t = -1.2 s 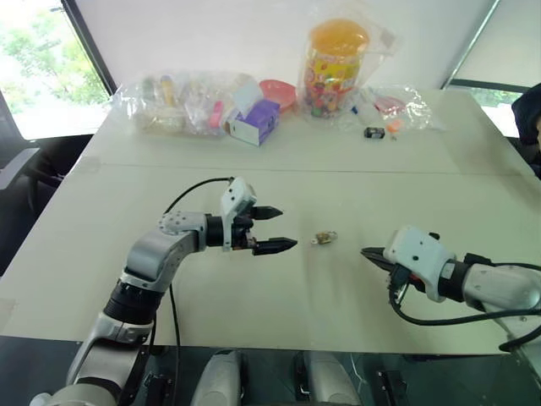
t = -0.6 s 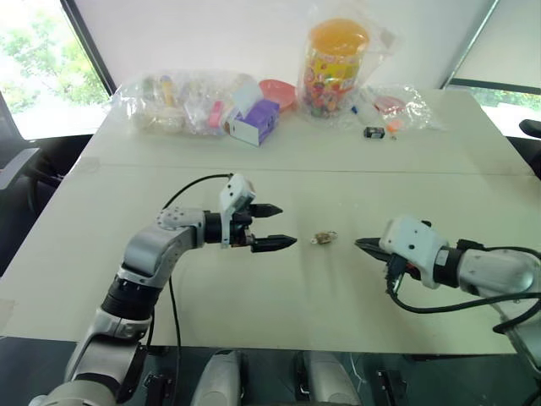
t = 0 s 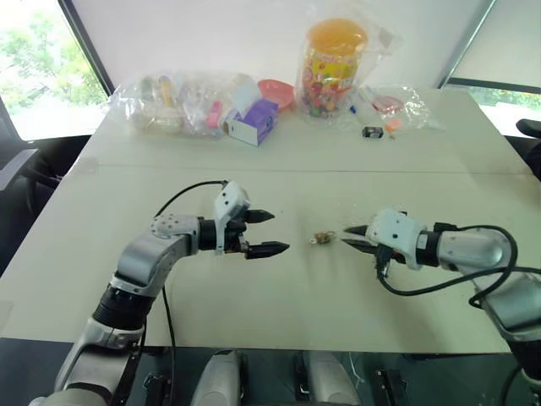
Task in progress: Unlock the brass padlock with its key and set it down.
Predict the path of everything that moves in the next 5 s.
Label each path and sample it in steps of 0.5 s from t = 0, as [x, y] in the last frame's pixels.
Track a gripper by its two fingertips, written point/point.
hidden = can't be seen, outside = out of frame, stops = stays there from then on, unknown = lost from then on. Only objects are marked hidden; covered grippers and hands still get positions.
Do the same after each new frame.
brass padlock: [325, 238] [326, 238] [322, 236] [313, 209] [308, 210] [309, 211] [310, 210] [310, 209] [308, 211] [302, 216] [297, 220]
small silver key: [314, 241] [314, 241] [310, 238] [299, 209] [293, 211] [292, 211] [293, 208] [293, 207] [289, 211] hidden hidden
left gripper: [275, 216]/[289, 246] [275, 214]/[291, 243] [274, 213]/[290, 243] [281, 208]/[297, 234] [287, 200]/[301, 225] [292, 203]/[299, 217] [296, 207]/[297, 209] [297, 205]/[300, 210] [296, 206]/[308, 219] [292, 210]/[303, 220] [288, 213]/[299, 221]
right gripper: [343, 230]/[341, 239] [326, 218]/[322, 250] [316, 227]/[315, 245] [306, 202]/[304, 212] [302, 202]/[300, 216] [302, 203]/[300, 218] [303, 202]/[301, 216] [303, 201]/[301, 216] [299, 205]/[303, 221] [309, 203]/[308, 226] [318, 202]/[313, 231]

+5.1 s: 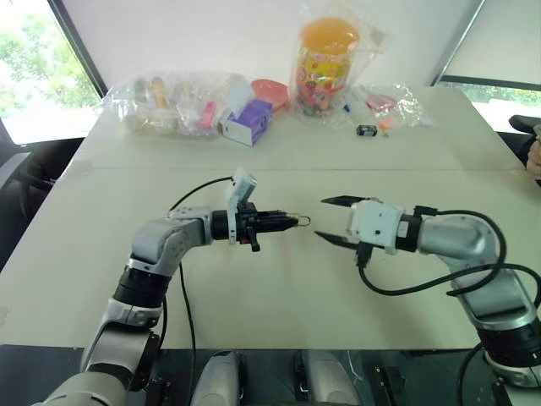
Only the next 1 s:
right gripper: [320, 201]/[314, 232] [310, 208]/[309, 217] [307, 212]/[308, 217]

